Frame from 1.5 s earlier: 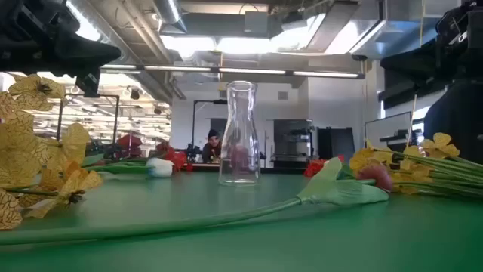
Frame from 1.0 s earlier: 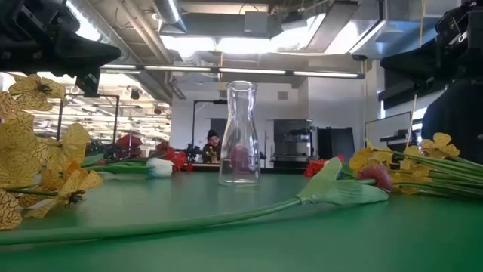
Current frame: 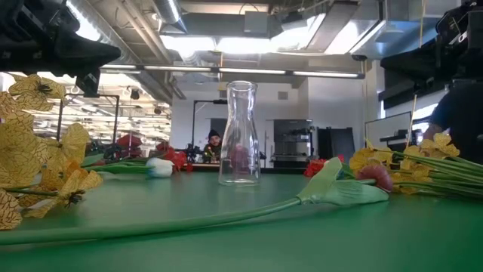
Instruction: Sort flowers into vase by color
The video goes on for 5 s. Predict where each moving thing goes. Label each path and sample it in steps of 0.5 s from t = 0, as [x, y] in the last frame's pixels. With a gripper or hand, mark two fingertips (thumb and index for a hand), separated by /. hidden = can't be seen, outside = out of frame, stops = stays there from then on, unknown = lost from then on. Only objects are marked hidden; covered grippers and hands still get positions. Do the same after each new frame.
human hand: outside outside outside [455, 162]/[458, 169] [456, 157]/[459, 165] [457, 154]/[460, 162] [459, 161]/[462, 168] [454, 151]/[459, 159] [400, 153]/[402, 160] [348, 150]/[347, 156] [286, 153]/[284, 160]
robot's left gripper: [118, 53]/[118, 53] [118, 53]/[118, 53] [118, 53]/[118, 53] [118, 53]/[118, 53] [118, 53]/[118, 53] [118, 53]/[118, 53] [118, 53]/[118, 53] [119, 52]/[119, 52] [125, 28]/[125, 28] [126, 59]/[126, 59] [96, 109]/[96, 109]

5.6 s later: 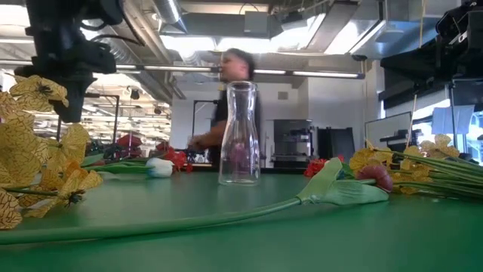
dark red tulip: [102, 162] [102, 162] [102, 162] [120, 139] [164, 81] [209, 23] [223, 65] [231, 82] [240, 92] [231, 95] [203, 98]
human hand: [190, 141]/[188, 147] [99, 139]/[97, 144] outside outside outside outside outside outside outside outside outside
robot's left gripper: [68, 123]/[75, 123] [57, 147]/[75, 148] [51, 176]/[73, 175] [69, 170]/[73, 170] [154, 68]/[154, 68] [220, 30]/[220, 30] [227, 56]/[227, 56] [235, 69]/[235, 69] [238, 82]/[245, 83] [226, 79]/[235, 87] [206, 41]/[217, 48]

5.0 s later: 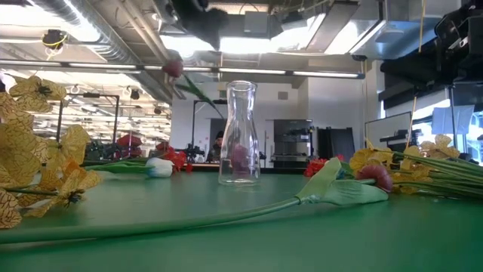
red multi-blossom flower sprig: [155, 160] [155, 160] [155, 160] [155, 160] [155, 160] [155, 160] [156, 160] hidden hidden hidden [248, 12]
robot's left gripper: [206, 41]/[217, 48] [174, 43]/[185, 48] [153, 63]/[162, 64] [130, 110]/[140, 111] [123, 152]/[128, 155] [121, 162]/[123, 168] [121, 170]/[122, 172] [135, 133]/[136, 133] [172, 34]/[173, 33] outside [252, 30]/[252, 30]

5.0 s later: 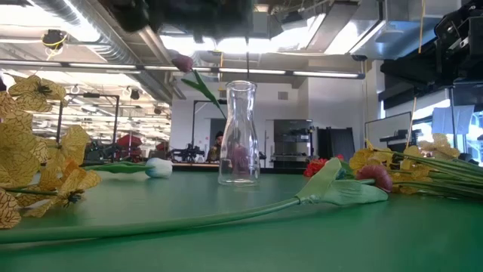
dark red tulip: [208, 94] [208, 94] [206, 100] [212, 94] [212, 93] [211, 91] [214, 91] [220, 89] [226, 88] [236, 88] [249, 93]
red multi-blossom flower sprig: [248, 12] [244, 49] [248, 64] [247, 59] [250, 44] [234, 7] [198, 23] [211, 64] [218, 55] [226, 59] [231, 66]
robot's left gripper: [252, 30]/[252, 30] [248, 74]/[248, 74] [249, 90]/[250, 90] [248, 84]/[249, 84] [255, 68]/[255, 68] outside [192, 49]/[192, 49] [214, 83]/[214, 83] [227, 73]/[227, 73] [232, 77]/[232, 77] [240, 93]/[240, 92]

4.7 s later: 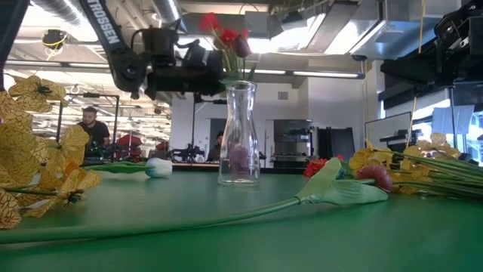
dark red tulip: [241, 88] [253, 95] [265, 102] [269, 105] stops
red multi-blossom flower sprig: [231, 62] [232, 69] [233, 76] [235, 91] [234, 100] stops
pink glass vase: [239, 155] [238, 155] [237, 155] [229, 156] stops
blue tulip with green leaves: [366, 172] [366, 172] [366, 172] [366, 172] [366, 172] [366, 172] [366, 172] [366, 172] [366, 172] [366, 172] [363, 158]
robot's left gripper: [240, 83]/[240, 83] [239, 94]/[240, 94] [237, 92]/[237, 92] [234, 114]/[235, 114] [224, 123]/[230, 121] [203, 93]/[211, 90] [215, 65]/[219, 53] [210, 41]/[210, 23] [204, 54]/[206, 40] stops
robot's right gripper: [380, 68]/[380, 69] [380, 68]/[380, 69] [380, 68]/[380, 69] [380, 68]/[380, 69] [380, 68]/[380, 69] [380, 68]/[380, 69] [380, 68]/[380, 69] [383, 41]/[383, 42] [397, 87]/[397, 88] [387, 154]/[391, 151] [367, 175]/[374, 173]

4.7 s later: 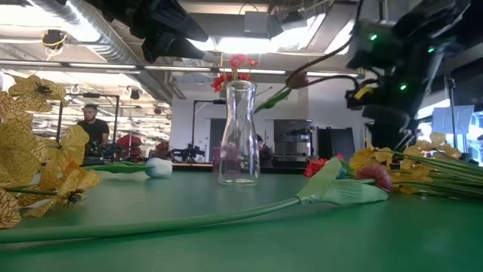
blue tulip with green leaves: [366, 172] [361, 149] [356, 127] hidden hidden hidden [250, 11] [244, 23] [261, 20] [250, 43] [241, 61]
robot's left gripper: [204, 55]/[206, 40] [202, 58]/[204, 43] [202, 58]/[204, 43] [202, 58]/[205, 44] [202, 58]/[205, 44] [200, 60]/[204, 46] [198, 65]/[201, 51] [192, 64]/[194, 49] outside [158, 0]/outside [94, 27]/outside
robot's right gripper: [368, 167]/[375, 165] [370, 176]/[374, 175] [358, 140]/[358, 140] outside outside outside outside outside outside outside outside

